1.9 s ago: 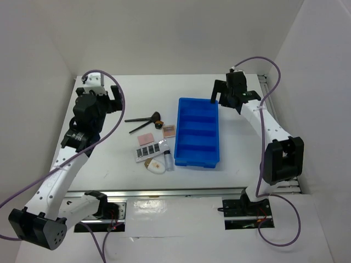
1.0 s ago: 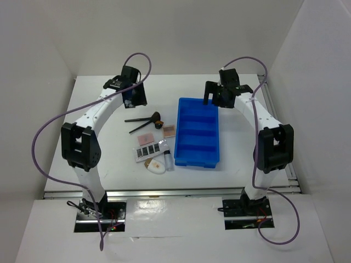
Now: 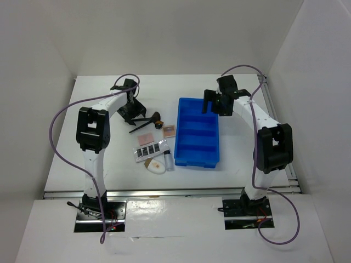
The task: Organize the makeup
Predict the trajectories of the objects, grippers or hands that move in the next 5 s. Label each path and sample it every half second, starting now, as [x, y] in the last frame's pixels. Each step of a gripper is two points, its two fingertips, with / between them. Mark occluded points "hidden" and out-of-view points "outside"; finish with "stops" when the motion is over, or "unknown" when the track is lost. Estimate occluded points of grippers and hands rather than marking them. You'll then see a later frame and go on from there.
large black fan brush: [145, 118] [146, 114] [158, 105] [188, 87] [195, 95] [199, 99] [200, 102] [199, 112] stops
thin black makeup brush: [144, 125] [140, 131] [138, 135] [138, 135] [138, 135] [138, 135] [138, 135] hidden [138, 135] stops
short brown kabuki brush: [159, 124] [158, 131] [157, 136] stops
robot's left gripper: [135, 125]/[144, 117] [141, 117]/[142, 116] [145, 93]/[146, 92] [183, 78]/[185, 77] [197, 89]/[199, 88] [194, 91]/[196, 89] [192, 98]/[193, 97] [193, 105]/[200, 97] [184, 92]/[193, 88] [126, 134]/[137, 130] [127, 140]/[135, 132]
robot's right gripper: [203, 113]/[220, 115] [203, 115]/[220, 117] [206, 116]/[223, 118] [217, 109]/[236, 114] [231, 107]/[249, 116] [233, 113]/[252, 121] [233, 118]/[252, 126] [232, 118]/[252, 126] [232, 120]/[252, 128] [222, 124]/[241, 131] [219, 124]/[237, 131]

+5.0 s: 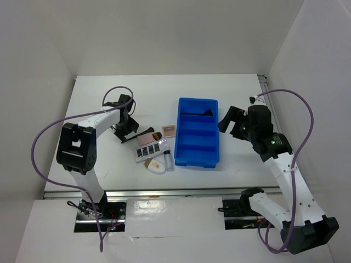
thin black makeup brush: [138, 135] [139, 133] [140, 124] [147, 104] [181, 104] [198, 105] [198, 106] [197, 110] stops
white bottle with gold cap: [155, 166] [156, 171] [157, 174] stops
long clear eyeshadow palette: [151, 151] [150, 156] [149, 159] stops
pink square compact: [145, 139] [143, 143] [142, 147] stops
robot's left gripper: [126, 140]/[134, 132] [131, 140]/[135, 134] [134, 128]/[135, 127] [143, 98]/[144, 96] [187, 94]/[188, 93] [191, 98]/[193, 96] [191, 102]/[192, 101] [193, 102]/[195, 99] [193, 105]/[199, 99] [167, 88]/[175, 83] [143, 128]/[155, 127]
robot's right gripper: [219, 124]/[237, 131] [219, 125]/[237, 131] [219, 125]/[237, 131] [219, 125]/[237, 131] [222, 123]/[240, 130] [225, 126]/[243, 133] [225, 127]/[243, 134] [224, 130]/[243, 137] [223, 132]/[242, 138] [222, 130]/[241, 137] [221, 131]/[239, 137]

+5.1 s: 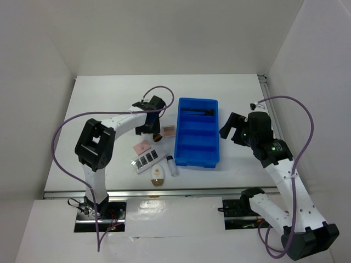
short brown kabuki brush: [157, 137] [157, 137] [157, 137] [156, 137] [153, 137] [153, 136] [153, 136] [153, 135] hidden hidden [202, 111]
robot's left gripper: [141, 134]/[154, 133] [144, 136]/[158, 137] [148, 133]/[160, 137] [149, 135]/[162, 140] [146, 130]/[158, 133] [146, 137]/[162, 137] [146, 139]/[158, 136] [149, 138]/[157, 136] [155, 112]/[163, 110] [191, 109]/[199, 109] [192, 105]/[205, 106]

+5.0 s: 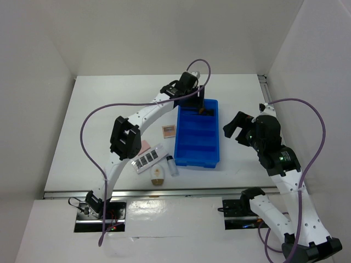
white bottle with gold cap: [157, 175] [157, 175] [157, 175] [157, 175] [157, 175] [155, 175] [155, 175] [157, 164] [168, 135] [187, 124] [196, 122]
robot's left gripper: [192, 106]/[204, 106] [181, 106]/[187, 106] [138, 146]/[150, 145] [148, 167]/[166, 168] [148, 174]/[165, 175] [148, 175]/[163, 176] [149, 176]/[163, 176] [146, 170]/[159, 171] [165, 127]/[179, 127] [190, 114]/[202, 115] [190, 118]/[206, 120]

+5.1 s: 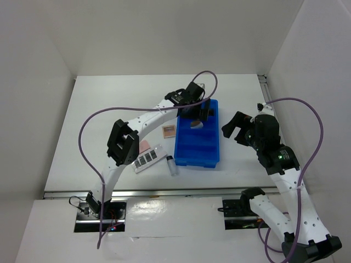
clear bottle with black cap: [172, 166] [172, 166] [172, 166] [172, 166] [167, 165] [161, 162] hidden hidden hidden [206, 124] [206, 124]
robot's left gripper: [191, 118]/[207, 120] [175, 128]/[179, 129] [158, 166]/[171, 165] [165, 169]/[177, 167] [166, 171]/[173, 170] [162, 149]/[170, 150] [181, 115]/[188, 119] [193, 114]/[198, 119] [193, 114]/[203, 126] [165, 112]/[179, 119] [146, 156]/[157, 161]
robot's right gripper: [223, 127]/[241, 134] [223, 127]/[241, 134] [221, 127]/[239, 134] [222, 127]/[239, 134] [221, 127]/[239, 134] [221, 127]/[239, 134] [225, 129]/[243, 135] [228, 130]/[247, 137] [228, 130]/[246, 137] stops

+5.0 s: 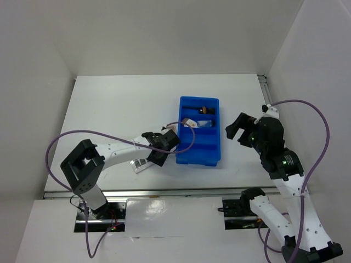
long clear eyeshadow palette: [149, 159] [149, 159] [149, 159] [157, 150] [176, 136] [192, 134] [197, 138] stops
robot's left gripper: [146, 156]/[157, 161] [155, 153]/[165, 158] [159, 154]/[159, 154] [161, 136]/[161, 136] [187, 119]/[187, 119] [206, 121]/[206, 121] [206, 131]/[206, 131] [204, 129]/[211, 139] [167, 109]/[177, 113] [130, 141]/[147, 144] [132, 146]/[148, 148]
robot's right gripper: [227, 128]/[246, 134] [227, 128]/[245, 134] [226, 128]/[245, 134] [225, 127]/[243, 133] [231, 127]/[250, 135] [254, 129]/[272, 140] [255, 130]/[274, 141] [255, 130]/[274, 141] [254, 129]/[273, 141] [250, 128]/[269, 139] [249, 127]/[267, 138]

